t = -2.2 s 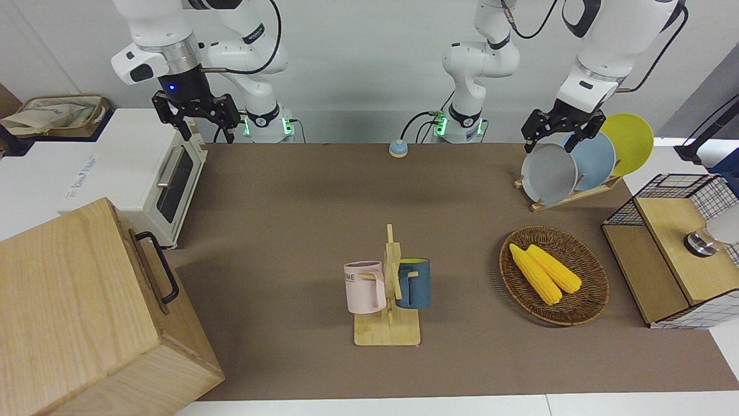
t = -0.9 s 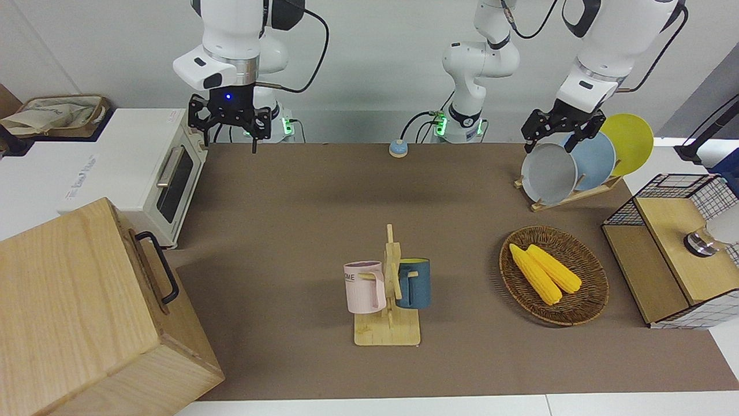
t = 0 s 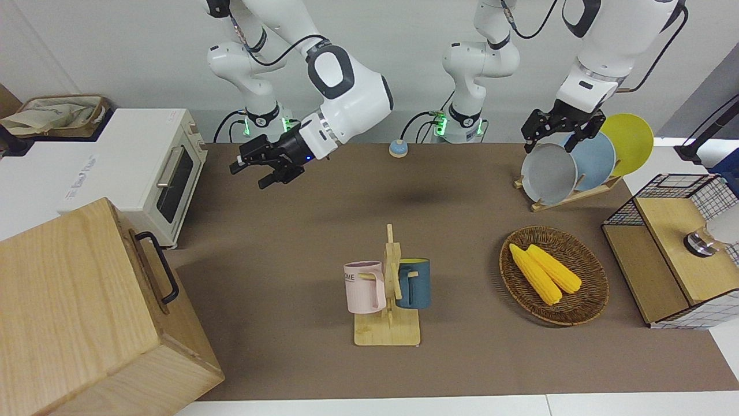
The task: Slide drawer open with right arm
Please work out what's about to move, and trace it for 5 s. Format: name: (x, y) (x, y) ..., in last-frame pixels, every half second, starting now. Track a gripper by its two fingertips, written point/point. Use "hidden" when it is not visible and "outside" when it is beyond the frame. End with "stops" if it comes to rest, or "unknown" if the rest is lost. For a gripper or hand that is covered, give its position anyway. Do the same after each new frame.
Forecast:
wooden drawer with black handle: (90, 309) (90, 309) (90, 309) (90, 309) (90, 309) (90, 309) (90, 309) (92, 307) (100, 303) (121, 291) (144, 279)
small green box: hidden hidden hidden hidden hidden hidden hidden hidden hidden (140, 273) (162, 261)
robot's right gripper: (231, 169)/(258, 184) (233, 185)/(250, 202) (199, 200)/(217, 219) (178, 220)/(200, 239) (157, 237)/(181, 255) (150, 249)/(172, 266) (149, 258)/(163, 268) (154, 263)/(158, 267) (162, 259)/(167, 262) (184, 247)/(189, 250) (209, 235)/(213, 238)

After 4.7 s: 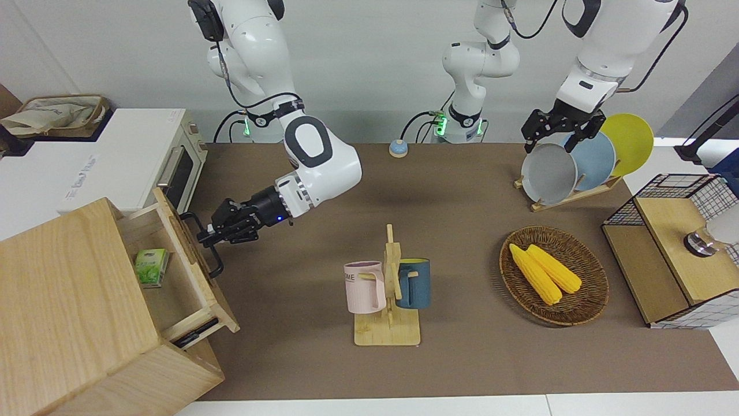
wooden drawer with black handle: (132, 285) (154, 274) (174, 263) (189, 254) (203, 247) (209, 244) stops
small green box: (150, 267) (173, 255) (194, 244) (211, 234) (225, 226) (232, 223) stops
robot's right gripper: (197, 241)/(201, 244) (222, 228)/(226, 232) (245, 216)/(248, 219) (259, 207)/(262, 211) (274, 198)/(277, 201) (279, 195)/(282, 198) (282, 185)/(288, 193) (272, 175)/(291, 196) (275, 174)/(294, 195) (283, 161)/(308, 180) (271, 144)/(307, 160)

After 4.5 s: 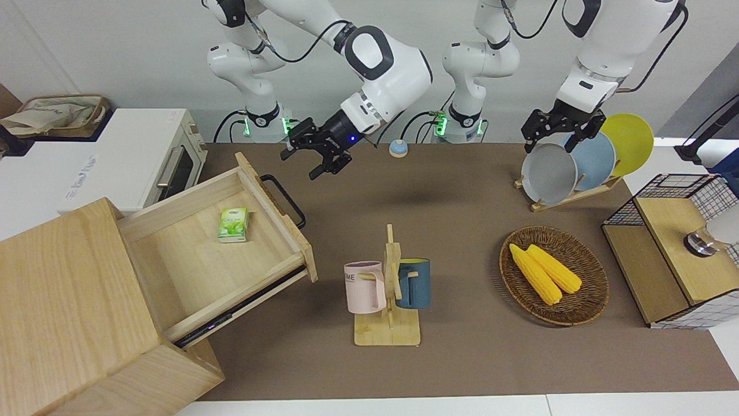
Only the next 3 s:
robot's right gripper: (283, 159)/(309, 178) (271, 143)/(307, 158) (232, 117)/(275, 124) (207, 120)/(248, 126) (184, 128)/(222, 134) (175, 129)/(212, 135) (177, 129)/(214, 135)

